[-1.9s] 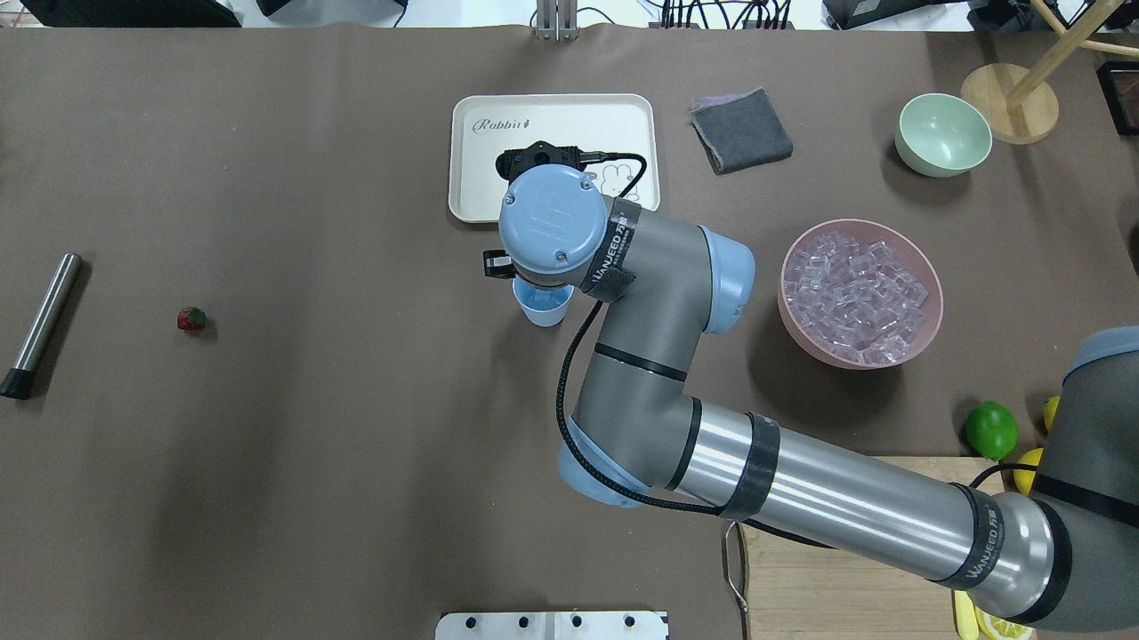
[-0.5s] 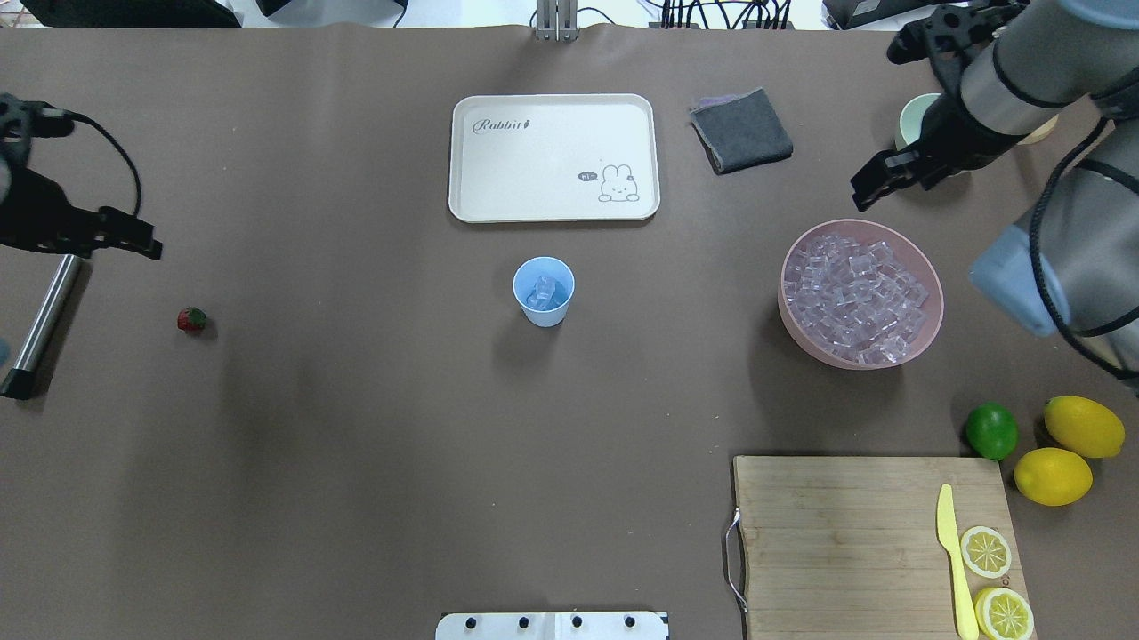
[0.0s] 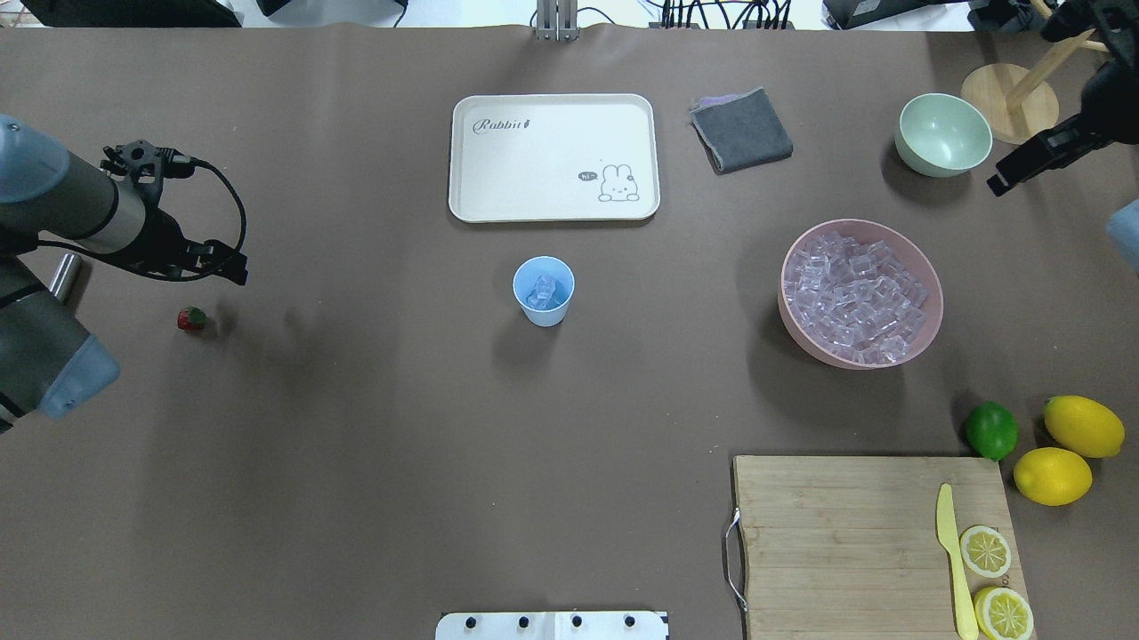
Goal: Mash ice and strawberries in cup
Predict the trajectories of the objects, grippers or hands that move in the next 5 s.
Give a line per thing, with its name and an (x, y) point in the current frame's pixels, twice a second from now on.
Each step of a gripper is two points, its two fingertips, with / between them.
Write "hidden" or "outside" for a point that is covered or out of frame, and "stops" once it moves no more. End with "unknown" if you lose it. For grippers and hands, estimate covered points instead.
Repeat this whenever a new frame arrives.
red strawberry: (192, 320) (192, 320) (192, 320) (193, 320) (213, 309) (320, 278) (424, 254) (470, 263) (512, 274) (527, 278) (533, 278)
robot's left gripper: (190, 274)/(248, 280) (188, 287)/(243, 295) (173, 305)/(223, 312) (192, 314)/(213, 318) (217, 301)/(238, 305) (325, 251)/(349, 255) (446, 252)/(471, 253) (505, 271)/(531, 271) (515, 276)/(540, 276) (522, 276)/(546, 274) (525, 274)/(549, 272)
robot's right gripper: (1001, 188)/(1060, 161) (1049, 186)/(1108, 160) (1050, 184)/(1108, 158) (1062, 184)/(1120, 156) (1067, 184)/(1123, 155) (1067, 184)/(1124, 155) (1070, 184)/(1127, 155) (1111, 186)/outside outside outside outside

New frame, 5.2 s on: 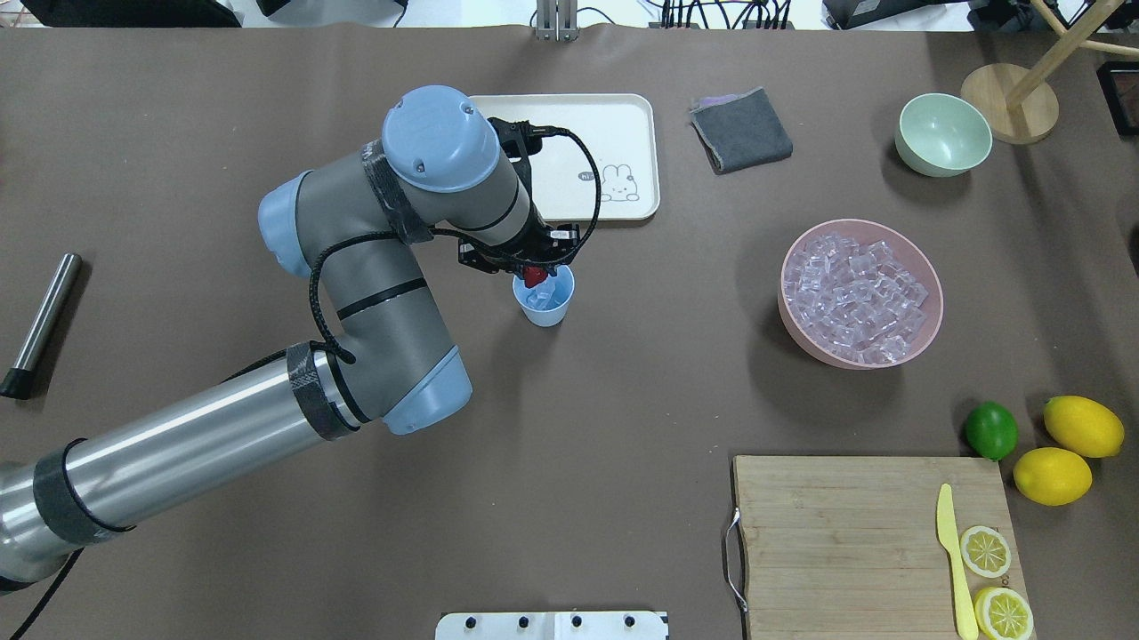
red strawberry: (537, 276) (537, 301) stops
robot's left gripper: (528, 272)/(553, 269) (504, 271)/(571, 265) (416, 243)/(482, 238) (253, 210)/(318, 206) (96, 187)/(165, 188) (15, 184)/(83, 189) (8, 220)/(70, 222) (14, 233)/(74, 236) (22, 256)/(80, 260) (38, 264)/(88, 269) (68, 269)/(86, 271)

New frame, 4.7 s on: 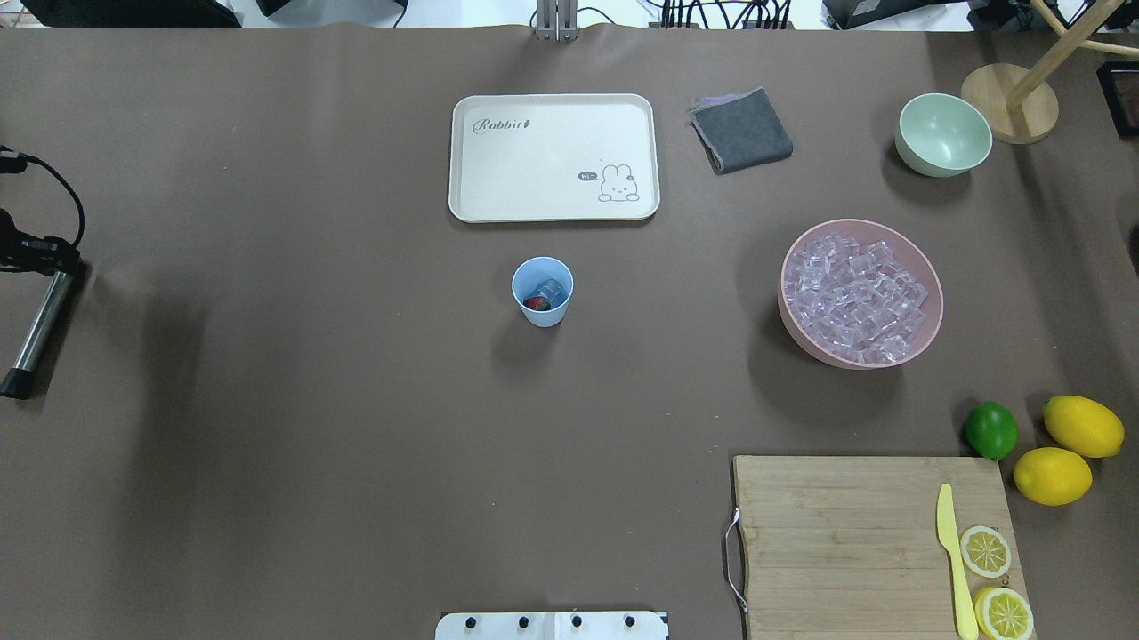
steel muddler with black tip: (43, 325) (49, 327) (51, 329) (53, 330) (55, 330) (70, 313) (111, 241) (161, 160) (215, 142) (389, 105) (494, 104)
robot's left gripper: (53, 267)/(87, 270) (70, 270)/(87, 271) (71, 271)/(90, 273) (69, 272)/(93, 274) (75, 276)/(92, 278) (95, 243)/(112, 246) (135, 139)/(151, 143) (175, 95)/(192, 98) (244, 70)/(261, 73) (405, 27)/(422, 31) (499, 2)/(514, 7)

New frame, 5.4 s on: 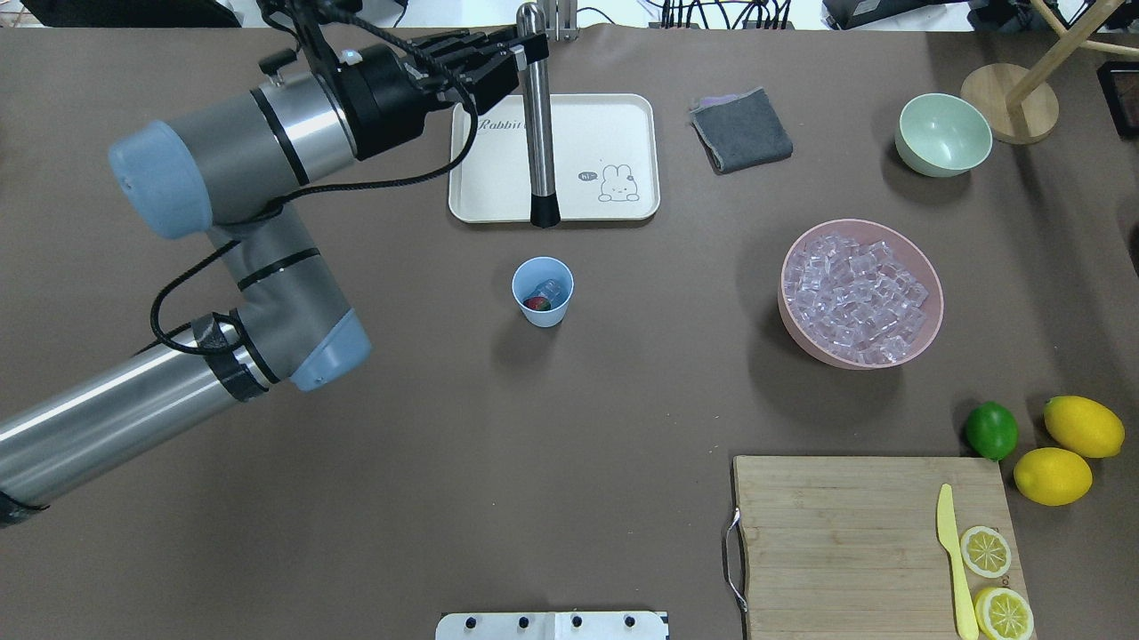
steel muddler with black tip: (537, 116) (519, 166) (533, 192) (546, 201) (543, 224) (548, 235) (551, 225) (550, 199) (552, 194) (558, 192) (562, 193)
robot's left gripper: (530, 34)/(545, 42) (515, 98)/(530, 109) (533, 129)/(548, 141) (545, 139)/(560, 150) (546, 171)/(560, 182) (551, 184)/(565, 195) (554, 152)/(569, 163) (549, 136)/(564, 147) (557, 127)/(573, 140) (561, 130)/(576, 145) (570, 131)/(585, 147)

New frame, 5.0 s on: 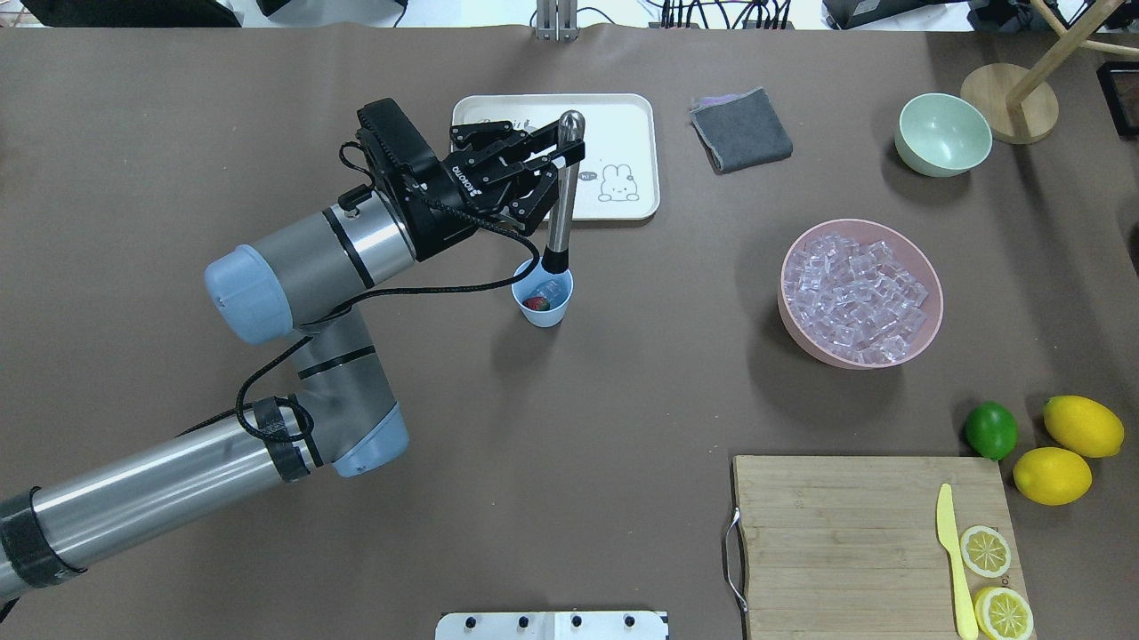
steel muddler with black tip: (562, 192) (557, 208) (553, 224) (553, 240) (554, 241) (555, 223) (552, 198) (544, 168) (497, 135) (229, 109) (107, 178)
robot's left gripper: (570, 130)/(585, 147) (567, 145)/(582, 161) (558, 172)/(572, 188) (560, 192)/(574, 207) (572, 175)/(586, 190) (570, 142)/(585, 157) (569, 157)/(583, 173) (564, 112)/(580, 124) (450, 41)/(464, 44) (212, 36)/(225, 34) (81, 139)/(95, 134)

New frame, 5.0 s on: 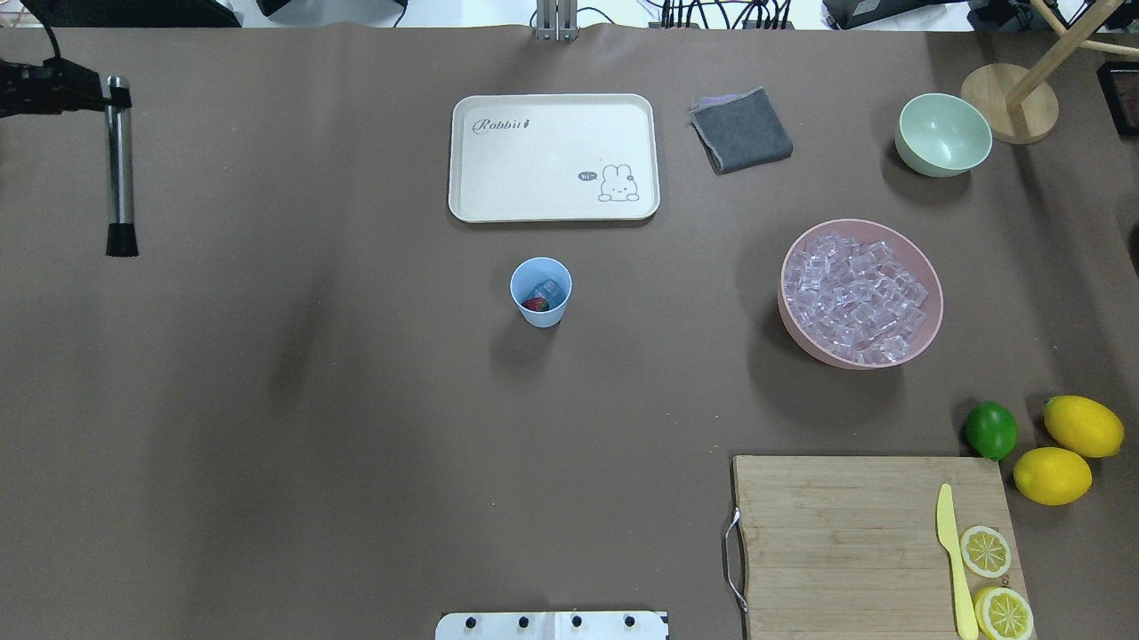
steel muddler with black tip: (119, 167) (2, 272) hidden hidden hidden hidden hidden hidden hidden hidden hidden
robot's left gripper: (90, 129)/(103, 125) (2, 234)/(17, 234) outside outside outside outside outside/(44, 185) outside/(15, 163) outside outside outside

